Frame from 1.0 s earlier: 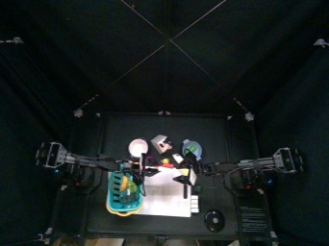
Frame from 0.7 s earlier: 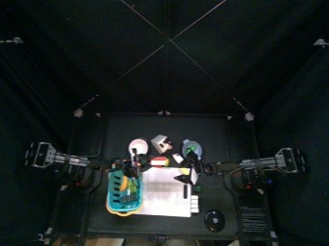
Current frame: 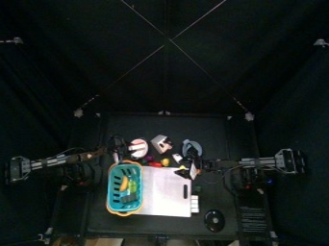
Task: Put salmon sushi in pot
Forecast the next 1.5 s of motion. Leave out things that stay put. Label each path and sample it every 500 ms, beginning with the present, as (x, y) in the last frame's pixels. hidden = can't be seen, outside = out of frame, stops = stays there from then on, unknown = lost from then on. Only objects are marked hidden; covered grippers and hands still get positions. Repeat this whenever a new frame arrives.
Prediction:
salmon sushi: (137, 147) (136, 140) stops

